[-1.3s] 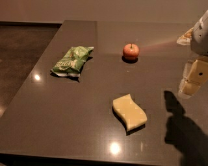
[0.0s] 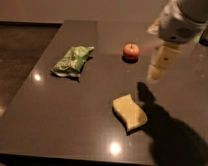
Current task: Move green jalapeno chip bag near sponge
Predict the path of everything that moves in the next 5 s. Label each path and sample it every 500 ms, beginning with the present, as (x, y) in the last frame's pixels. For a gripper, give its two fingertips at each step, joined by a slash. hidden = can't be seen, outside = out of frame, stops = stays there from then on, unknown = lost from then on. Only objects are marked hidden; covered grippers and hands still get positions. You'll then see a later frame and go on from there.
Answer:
green jalapeno chip bag: (72, 62) (72, 62) (72, 62) (72, 62) (72, 62) (72, 62) (72, 62) (73, 63) (79, 64) (87, 63) (96, 63)
robot gripper: (151, 81)/(148, 31) (133, 77)/(127, 30) (115, 73)/(106, 30) (100, 71)/(87, 32) (95, 75)/(78, 40) (90, 77)/(72, 47) (83, 77)/(66, 52) (79, 71)/(70, 60) (82, 69)/(77, 64) (88, 62)/(83, 58) (96, 60)/(91, 57)

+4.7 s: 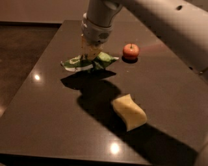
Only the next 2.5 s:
green jalapeno chip bag: (90, 62) (99, 64) (107, 66) (114, 69) (119, 73) (123, 76)
robot gripper: (90, 59)/(84, 56) (100, 61)/(94, 57) (110, 62)/(104, 58) (118, 64)/(112, 60) (124, 68)/(117, 64) (128, 71)/(121, 66)

